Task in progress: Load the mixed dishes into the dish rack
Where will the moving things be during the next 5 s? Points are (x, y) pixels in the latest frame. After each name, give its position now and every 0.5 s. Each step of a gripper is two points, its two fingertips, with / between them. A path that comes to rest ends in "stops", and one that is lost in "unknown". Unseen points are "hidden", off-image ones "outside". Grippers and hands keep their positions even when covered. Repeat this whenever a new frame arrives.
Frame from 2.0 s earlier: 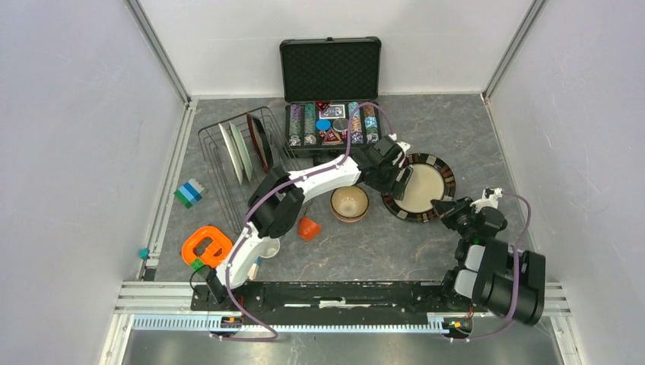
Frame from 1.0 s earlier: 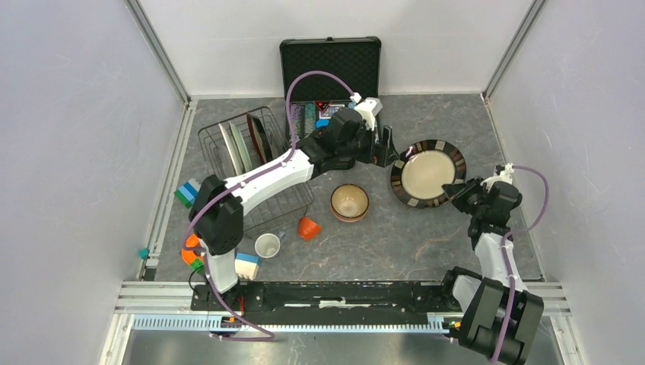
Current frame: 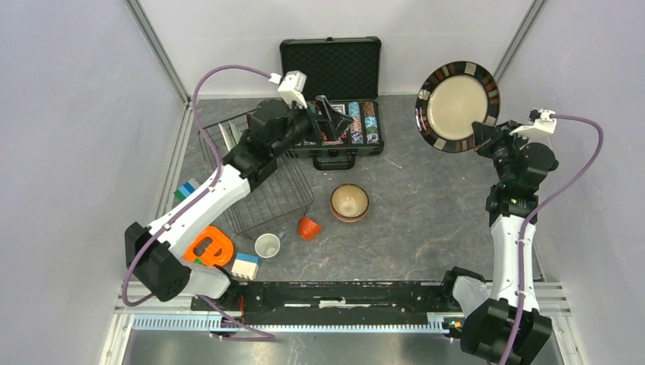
dark-rimmed cream plate: (458, 107) (414, 134) (394, 150) (397, 140) (388, 153) (396, 157) (396, 158) (393, 155) (389, 153) stops
robot's left gripper: (329, 119)/(352, 120) (333, 126)/(353, 127) (349, 120)/(368, 113) (332, 107)/(335, 95) (342, 124)/(360, 117) (352, 142)/(372, 134) (373, 150)/(388, 141) (386, 143)/(390, 140) (381, 140)/(385, 137) stops
robot's right gripper: (476, 123)/(476, 123) (436, 141)/(436, 141) (417, 152)/(417, 152) (421, 146)/(421, 146) (404, 158)/(404, 158) (408, 162)/(408, 162) (404, 163)/(404, 163) (406, 161)/(406, 161) (396, 163)/(407, 159) (393, 163)/(411, 156) (398, 157)/(398, 157)

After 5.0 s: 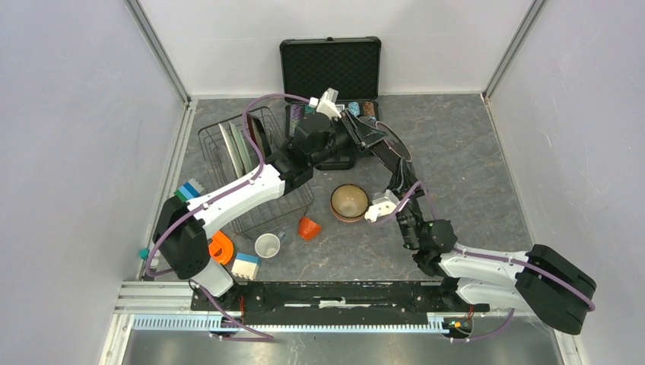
dark-rimmed cream plate: (386, 151) (388, 153) (389, 155) (389, 155) (389, 150) (386, 145) (366, 140) (333, 136) (316, 137) (299, 131) (286, 127)
robot's left gripper: (381, 135)/(385, 133) (373, 139)/(386, 131) (375, 139)/(389, 131) (383, 138)/(384, 137) (384, 136)/(384, 136) (379, 134)/(380, 134) (362, 130)/(362, 129) (330, 128)/(330, 128) (320, 127)/(320, 127) (304, 118)/(304, 118) (294, 115)/(294, 115)
robot's right gripper: (398, 158)/(398, 158) (403, 158)/(403, 158) (400, 159)/(400, 159) (400, 160)/(400, 160) (390, 163)/(406, 157) (382, 164)/(408, 153) (366, 169)/(388, 151) (369, 162)/(394, 144) (374, 158)/(400, 141) (377, 156)/(404, 140) (380, 154)/(407, 139)

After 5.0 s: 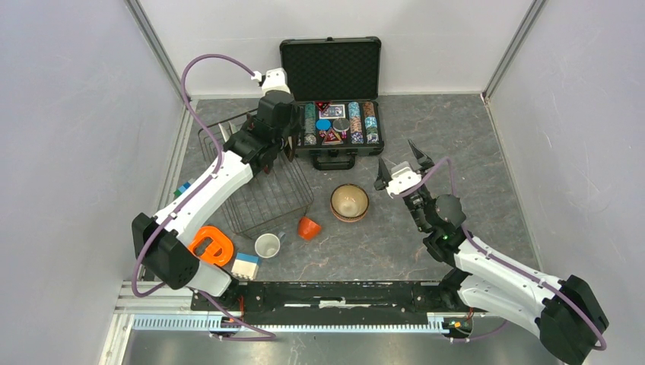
dark-rimmed cream plate: (287, 127) (276, 127) (272, 132) (269, 136) stops
robot's left gripper: (295, 115)/(295, 115) (283, 112)/(283, 112) (277, 122)/(277, 122) (274, 122)/(274, 122) (273, 127)/(277, 125) (269, 125)/(288, 116) (258, 118)/(283, 107) (261, 149)/(286, 143) (273, 191)/(299, 192) (288, 210)/(313, 214) (299, 223)/(322, 232)
robot's right gripper: (379, 154)/(406, 139) (381, 153)/(408, 138) (382, 153)/(409, 138) (383, 153)/(410, 138) (383, 153)/(410, 138) (383, 153)/(409, 138) (379, 156)/(406, 140) (368, 153)/(394, 138) (354, 143)/(380, 134) (372, 165)/(397, 159) (376, 168)/(402, 162)

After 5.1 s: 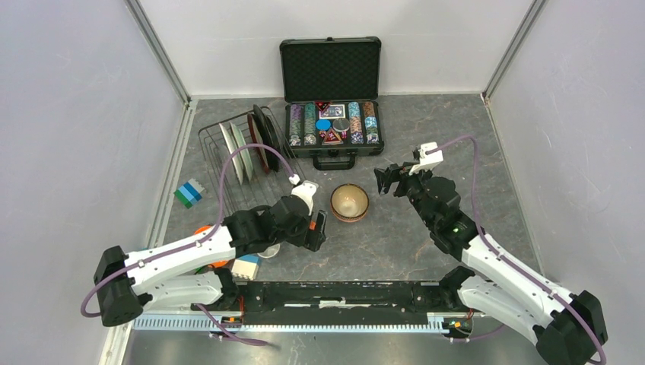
tan bowl with dark rim: (350, 202) (350, 202) (350, 202) (350, 202) (352, 203) (355, 207) (358, 211) (358, 210) (355, 203) (340, 191) (326, 184)
robot's left gripper: (300, 227)/(324, 237) (323, 205)/(348, 213) (327, 199)/(348, 203) (327, 200)/(343, 203) (333, 203)/(339, 204) (339, 204)/(339, 204) (342, 206)/(342, 206) (342, 203)/(342, 203) (338, 197)/(338, 197) (323, 180)/(323, 180) (309, 179)/(309, 179)
robot's right gripper: (377, 168)/(403, 162) (381, 170)/(408, 165) (388, 170)/(415, 167) (386, 173)/(413, 169) (388, 172)/(415, 169) (387, 173)/(415, 169) (387, 174)/(414, 170) (379, 179)/(406, 173) (367, 178)/(390, 170) (355, 182)/(374, 169) (341, 189)/(353, 177)

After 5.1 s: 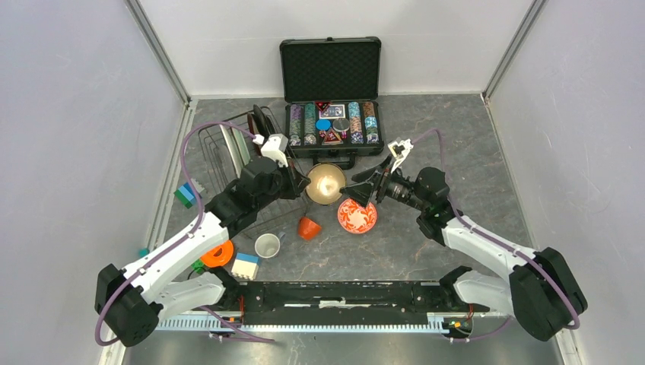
robot's left gripper: (309, 179)/(309, 179) (314, 176)/(314, 176) (315, 176)/(315, 176) (316, 176)/(316, 176) (316, 173)/(316, 173) (315, 174)/(315, 174) (313, 175)/(313, 175) (314, 175)/(314, 175) (313, 176)/(313, 176) (302, 173)/(308, 174) (282, 176)/(299, 176)
robot's right gripper: (341, 188)/(352, 177) (338, 188)/(345, 178) (338, 188)/(345, 180) (337, 188)/(343, 180) (339, 186)/(342, 179) (338, 189)/(342, 181) (341, 189)/(342, 182) (341, 189)/(342, 183) (340, 191)/(343, 185) (337, 192)/(344, 188) (324, 191)/(333, 184)

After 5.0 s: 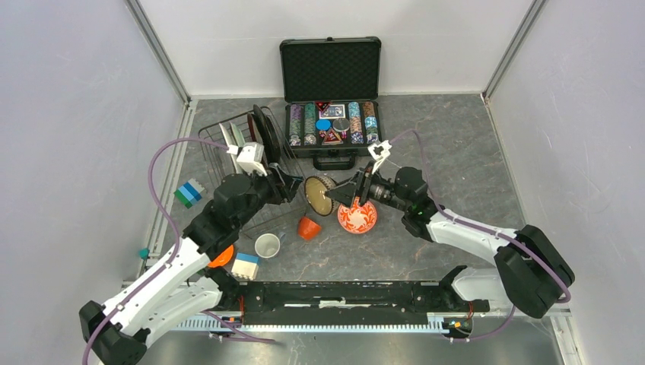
tan bowl with dark rim: (321, 195) (297, 176) (280, 187) (263, 199) (259, 202) stops
robot's left gripper: (286, 176)/(301, 176) (222, 180)/(251, 170) (208, 192)/(238, 179) (200, 195)/(228, 180) (199, 195)/(227, 180) (194, 195)/(222, 180) (203, 194)/(231, 180) (257, 189)/(285, 187) (275, 202)/(301, 201) (254, 205)/(282, 201) (260, 197)/(287, 192)
robot's right gripper: (326, 192)/(335, 186) (296, 178)/(310, 165) (275, 187)/(291, 171) (272, 199)/(286, 182) (271, 200)/(284, 182) (264, 204)/(280, 183) (275, 203)/(287, 190) (327, 173)/(342, 166) (366, 162)/(391, 158) (376, 166)/(401, 163) (373, 192)/(392, 185)

